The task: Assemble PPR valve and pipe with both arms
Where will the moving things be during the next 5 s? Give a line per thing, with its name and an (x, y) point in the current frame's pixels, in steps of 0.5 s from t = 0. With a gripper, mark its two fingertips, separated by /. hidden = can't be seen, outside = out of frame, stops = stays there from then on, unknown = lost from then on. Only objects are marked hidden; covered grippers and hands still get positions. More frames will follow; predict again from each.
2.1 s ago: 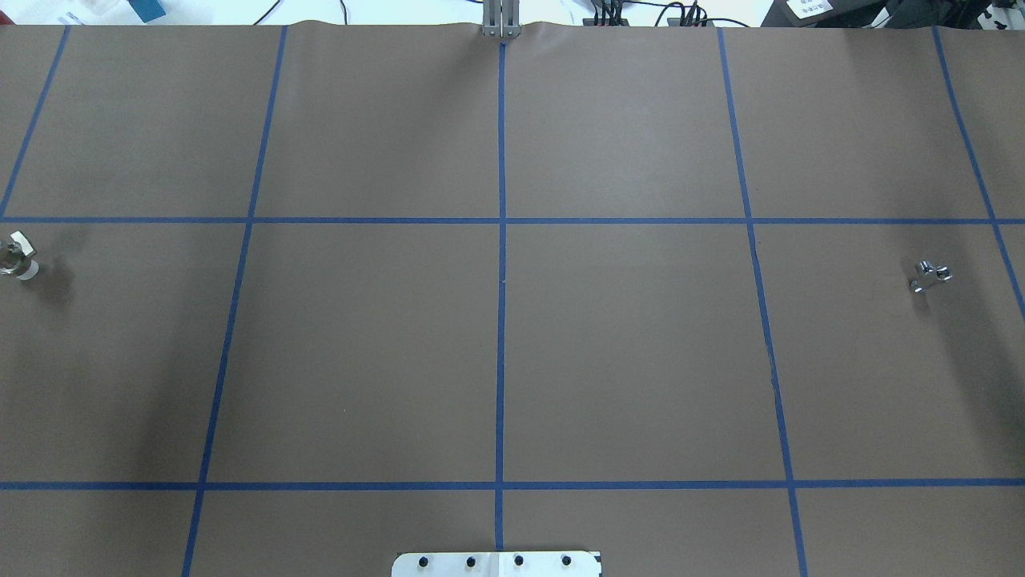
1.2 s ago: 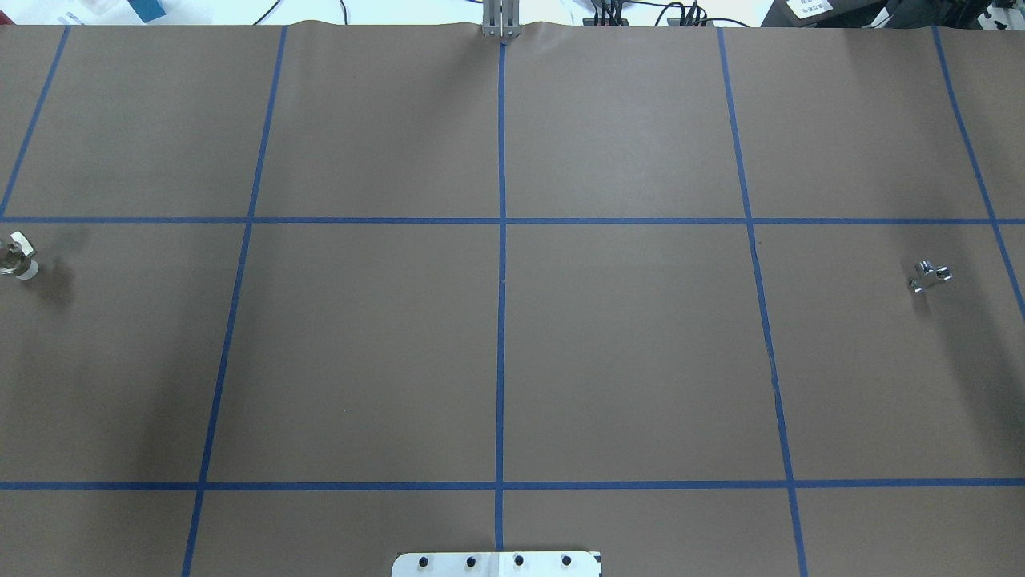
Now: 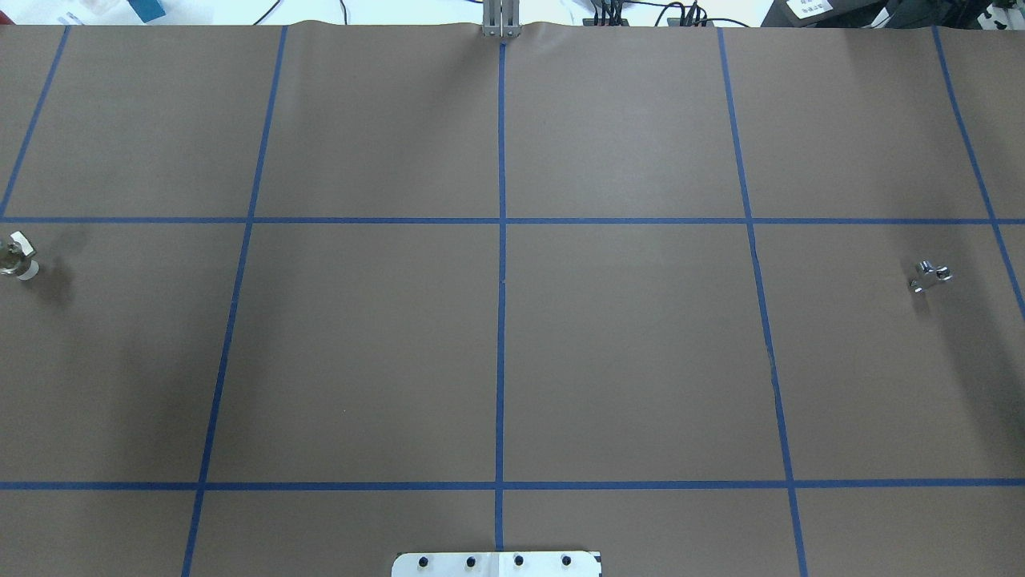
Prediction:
robot's left gripper: outside outside outside outside outside/(5, 254) stops

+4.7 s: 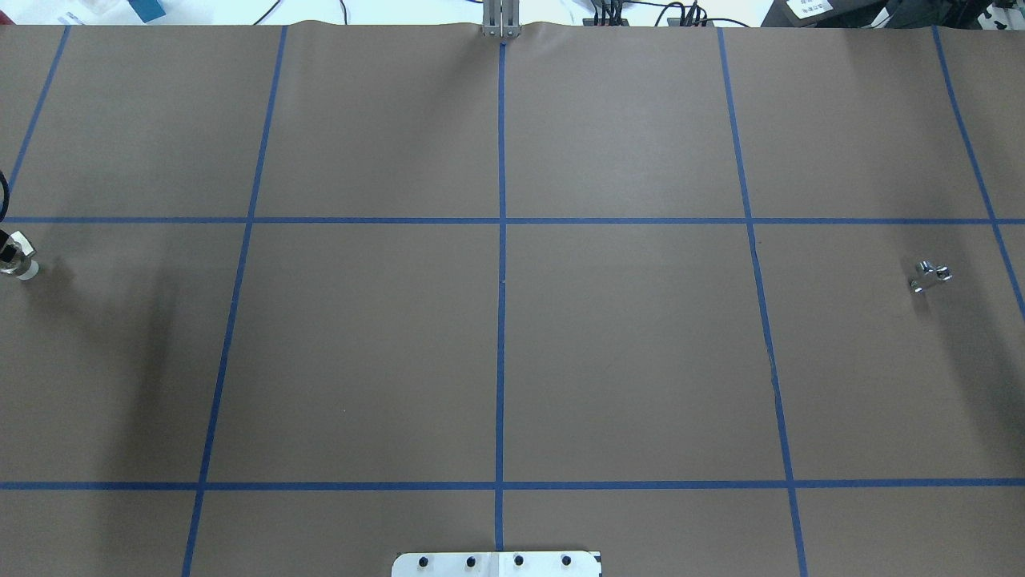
white PPR valve: (18, 258) (25, 246) (38, 228) (164, 147) (384, 179) (480, 206) (504, 228) (508, 245) stops
robot's left gripper: outside/(12, 258) outside/(12, 252) (23, 197)/(50, 203) (161, 133)/(193, 136) (386, 178)/(418, 180) (477, 205)/(507, 207) (494, 231)/(522, 234) (492, 238)/(520, 241) (491, 241)/(518, 244) (488, 243)/(516, 246) (471, 240)/(526, 246)

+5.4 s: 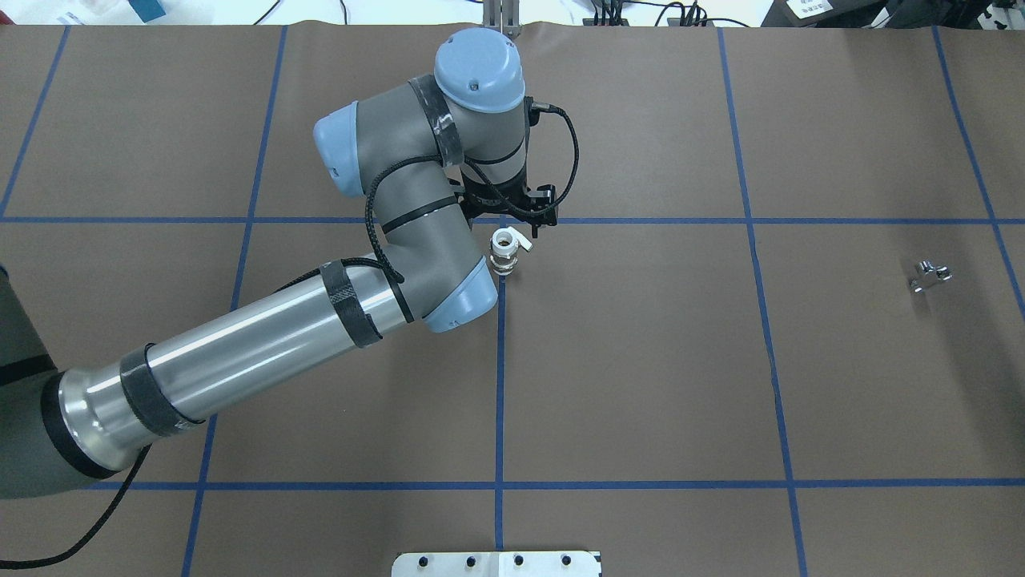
small chrome pipe fitting: (929, 276) (929, 276) (929, 276) (929, 276) (929, 276) (929, 276) (929, 276) (929, 276) (929, 276) (925, 275) (898, 218)
robot's left gripper: (473, 226)/(533, 231) (417, 190)/(484, 193) (314, 172)/(381, 178) (301, 172)/(368, 178) (301, 173)/(368, 179) (301, 173)/(368, 180) (301, 174)/(367, 180) (301, 174)/(367, 180) (301, 175)/(367, 181) (301, 175)/(368, 181) (288, 176)/(354, 184)
robot's right gripper: outside outside (992, 219)/outside (948, 246)/(1000, 234) (929, 261)/(981, 247) (915, 276)/(965, 260) (915, 280)/(954, 267) (917, 281)/(949, 271) (916, 283)/(943, 275) (920, 281)/(935, 276) (906, 234)/(921, 230)

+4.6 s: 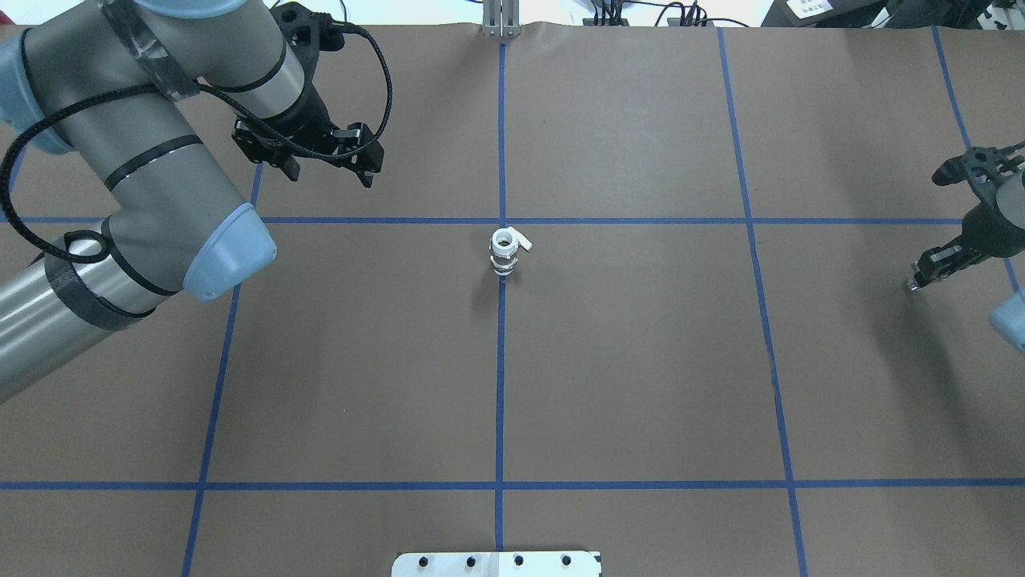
small chrome pipe fitting: (924, 274) (893, 207) (791, 164) hidden hidden hidden hidden hidden hidden hidden hidden
robot's left gripper: (301, 175)/(368, 181) (282, 176)/(348, 185) (192, 156)/(254, 176) (96, 144)/(156, 168) (81, 148)/(140, 173) (81, 149)/(140, 173) (78, 153)/(137, 176) stops
robot's right gripper: (919, 280)/(933, 275) (899, 219)/(915, 216) (808, 140)/(827, 138) (626, 176)/(646, 176) (542, 220)/(562, 219) (513, 225)/(532, 224) (494, 219)/(513, 218) (490, 218)/(509, 217) (491, 223)/(509, 222) (491, 229)/(510, 227) (493, 231)/(511, 230)

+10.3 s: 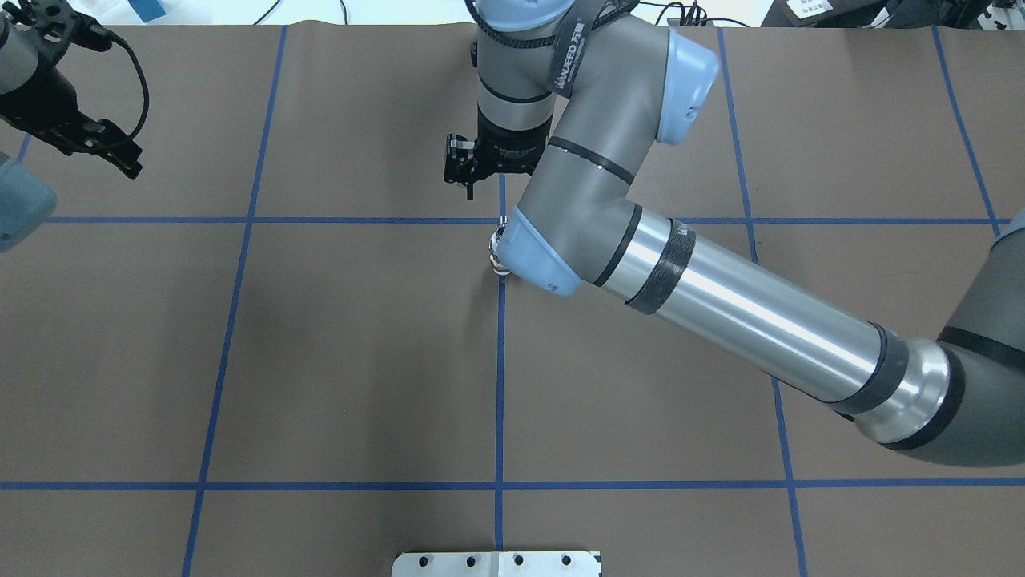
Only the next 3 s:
robot's left gripper: (77, 152)/(136, 173) (73, 145)/(133, 168) outside/(47, 171) outside outside outside outside
robot's right gripper: (474, 195)/(541, 196) (629, 151)/(701, 150) (931, 160)/(995, 143) outside outside outside outside

